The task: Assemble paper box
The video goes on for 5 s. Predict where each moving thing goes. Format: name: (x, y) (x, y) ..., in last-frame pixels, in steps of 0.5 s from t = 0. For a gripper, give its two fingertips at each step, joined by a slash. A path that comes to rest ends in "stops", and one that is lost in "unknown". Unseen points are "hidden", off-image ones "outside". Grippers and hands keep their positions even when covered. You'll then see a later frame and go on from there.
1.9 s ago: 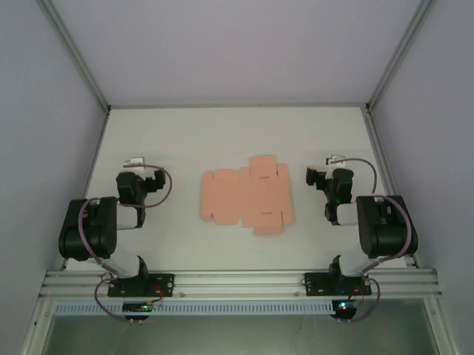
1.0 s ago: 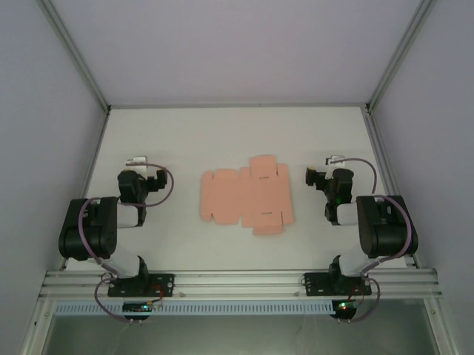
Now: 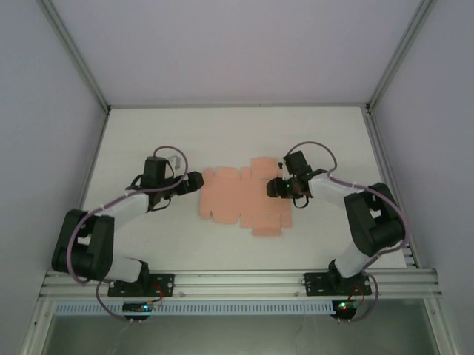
salmon paper box: (247, 196) (244, 191) (245, 165) (246, 151) (244, 157) (240, 176) (237, 195) (238, 195) (241, 191) (244, 186) (229, 186)
robot's left gripper: (181, 183)/(201, 177) (211, 183)/(218, 180) (214, 155)/(214, 154) (208, 137)/(208, 137) (200, 144)/(204, 142) (179, 169)/(198, 163) (195, 168)/(212, 162) (209, 142)/(226, 138) (221, 153)/(234, 151) (226, 150)/(239, 147) (232, 142)/(243, 138)
robot's right gripper: (269, 189)/(281, 189) (265, 184)/(277, 184) (275, 162)/(294, 164) (287, 154)/(293, 155) (288, 155)/(288, 155) (268, 169)/(268, 169) (256, 167)/(256, 167) (253, 160)/(253, 160) stops

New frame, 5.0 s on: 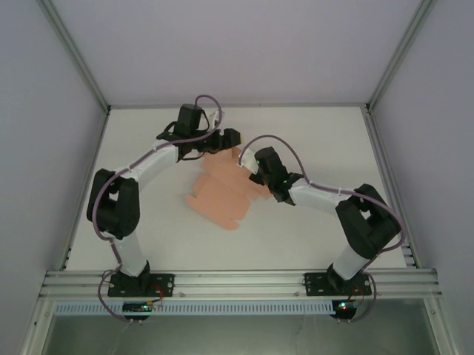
salmon paper box: (229, 186) (232, 177) (233, 180) (231, 179) (241, 181) (251, 178) (253, 177) (251, 177) (249, 178) (247, 179) (246, 181)
robot's left gripper: (232, 142)/(243, 138) (190, 156)/(210, 149) (184, 166)/(203, 160) (204, 164)/(220, 163) (192, 162)/(211, 160) (183, 156)/(202, 155) (208, 161)/(222, 164) (222, 161)/(232, 165) (223, 161)/(232, 165) (229, 159)/(233, 160) (229, 159)/(230, 159)
robot's right gripper: (254, 158)/(254, 158) (262, 153)/(262, 153) (262, 157)/(262, 157) (259, 158)/(259, 158) (266, 154)/(267, 154) (260, 145)/(260, 145) (257, 148)/(257, 148) (257, 150)/(257, 150) (257, 154)/(257, 154) (257, 155)/(257, 155) (253, 172)/(261, 153)

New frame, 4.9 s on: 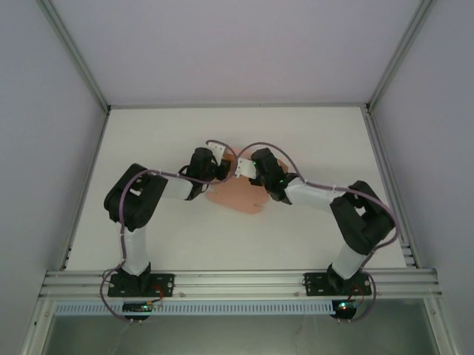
salmon paper box: (246, 180) (245, 183) (244, 186) (243, 187) (240, 183) (236, 175) (231, 169) (227, 166) stops
robot's left gripper: (229, 158)/(229, 158) (230, 163)/(230, 163) (230, 164)/(230, 164) (229, 161)/(233, 162) (231, 159)/(231, 159) (215, 146)/(216, 146) (212, 153)/(213, 153) (208, 155)/(209, 155) (207, 152)/(208, 152) stops
robot's right gripper: (253, 166)/(257, 153) (255, 164)/(274, 148) (237, 156)/(252, 145) (235, 161)/(249, 148) (238, 155)/(254, 144) (262, 148)/(285, 141) (250, 137)/(273, 132) (242, 140)/(267, 135) (252, 143)/(279, 138) (265, 159)/(292, 154) (267, 163)/(293, 159)

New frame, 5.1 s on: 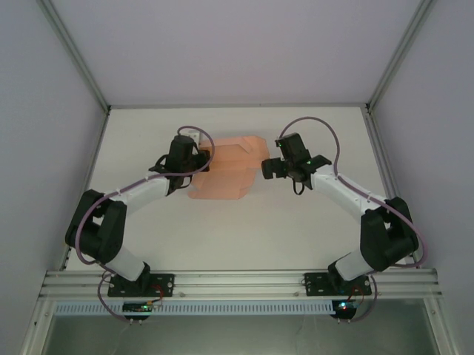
salmon paper box: (227, 166) (227, 169) (226, 168) (225, 167) (223, 166) (222, 166) (224, 165) (232, 163) (239, 162) (238, 162) (228, 160)
robot's right gripper: (267, 165)/(292, 161) (252, 153)/(275, 148) (234, 151)/(259, 144) (269, 147)/(297, 141) (268, 148)/(281, 145) (242, 156)/(250, 152) (239, 147)/(245, 145) (254, 136)/(255, 136) (257, 140)/(258, 140) (256, 143)/(258, 143) (235, 147)/(261, 141)

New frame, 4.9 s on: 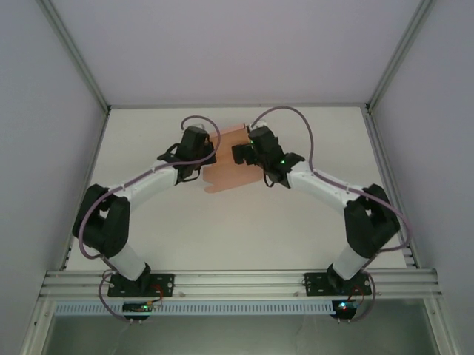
salmon paper box: (231, 158) (214, 166) (223, 181) (232, 196) (233, 199) (234, 202) (235, 203) (239, 194) (244, 183) (247, 177) (247, 177)
robot's left gripper: (208, 147)/(209, 147) (206, 143)/(206, 144) (226, 179)/(226, 179) (230, 181)/(230, 182) (227, 175)/(229, 183) (232, 150)/(241, 177) (159, 129)/(189, 134) (135, 177)/(161, 168) (142, 173)/(167, 164) (186, 150)/(209, 158) (215, 146)/(228, 161)
robot's right gripper: (238, 145)/(263, 140) (280, 135)/(306, 137) (308, 160)/(332, 171) (303, 164)/(326, 174) (302, 165)/(324, 176) (297, 165)/(320, 171) (241, 183)/(253, 170) (239, 185)/(242, 181) (259, 193)/(264, 192) (257, 169)/(276, 167) (261, 152)/(275, 142)

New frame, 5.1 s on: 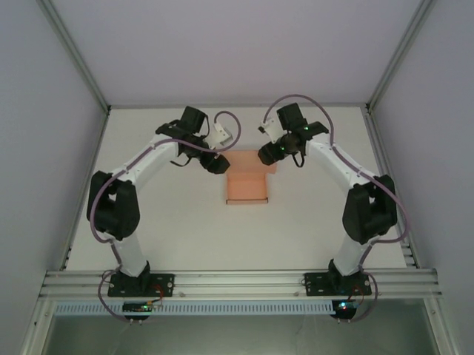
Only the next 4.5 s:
salmon paper box: (247, 177) (247, 173) (246, 162) (244, 156) (242, 160) (241, 163) (239, 166) (236, 170) stops
robot's left gripper: (216, 151)/(227, 164) (223, 159)/(223, 159) (226, 143)/(226, 143) (225, 138)/(225, 138) (227, 148)/(227, 148) (221, 160)/(230, 159) (201, 151)/(226, 148) (203, 159)/(222, 149) (214, 167)/(226, 159) (217, 171)/(225, 165)
robot's right gripper: (262, 154)/(274, 146) (269, 158)/(269, 158) (267, 146)/(267, 146) (261, 141)/(261, 141) (261, 149)/(261, 149) (261, 155)/(261, 155) (259, 158)/(259, 158) (257, 162)/(258, 162) (254, 172)/(257, 172) (256, 178)/(263, 177)

